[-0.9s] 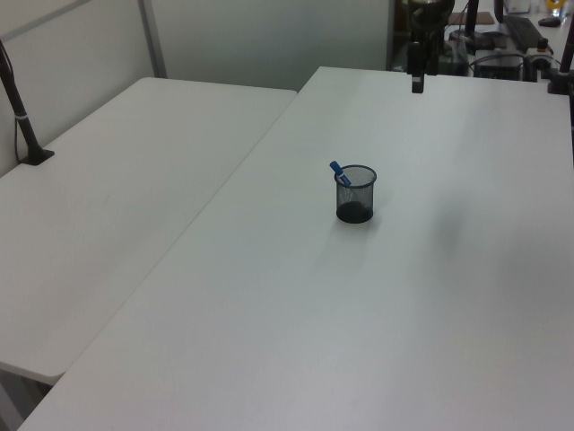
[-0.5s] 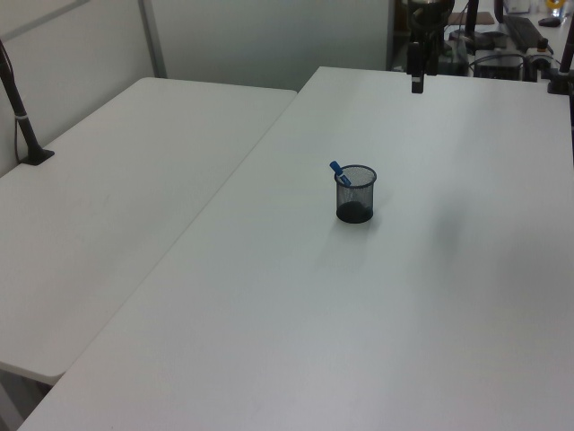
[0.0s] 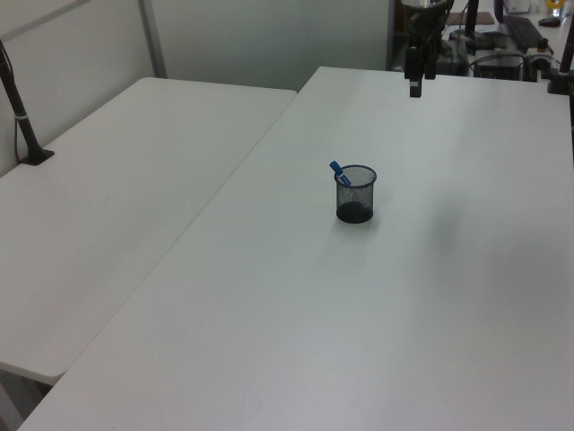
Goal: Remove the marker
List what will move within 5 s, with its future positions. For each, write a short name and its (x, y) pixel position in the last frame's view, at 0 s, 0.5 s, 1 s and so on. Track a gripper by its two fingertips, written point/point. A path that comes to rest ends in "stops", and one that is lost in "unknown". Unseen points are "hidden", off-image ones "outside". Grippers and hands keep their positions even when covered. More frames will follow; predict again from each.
blue and white marker: (350, 189) (350, 189) (350, 189) (350, 189) (350, 189) (350, 189) (350, 189) (350, 189) (345, 169) (347, 132) (381, 145)
gripper: (430, 80)/(417, 97) (429, 79)/(416, 96) (418, 83)/(404, 100) (385, 109)/(371, 126) (355, 142)/(343, 160) (341, 154)/(331, 170) (332, 166)/(326, 177) (330, 167)/(328, 171) (326, 151)/(323, 155) (324, 101)/(321, 104) (355, 116)/(353, 119)

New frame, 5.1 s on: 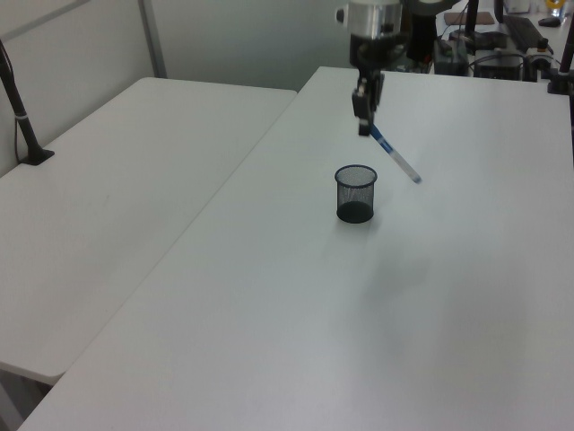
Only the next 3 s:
blue and white marker: (395, 154) (425, 231) (426, 271) (418, 274) stops
gripper: (369, 135)/(367, 138) (392, 218)/(390, 222) (391, 264)/(389, 269) (382, 260)/(374, 277) (369, 217)/(357, 244) (403, 101)/(391, 120) (432, 65)/(416, 80)

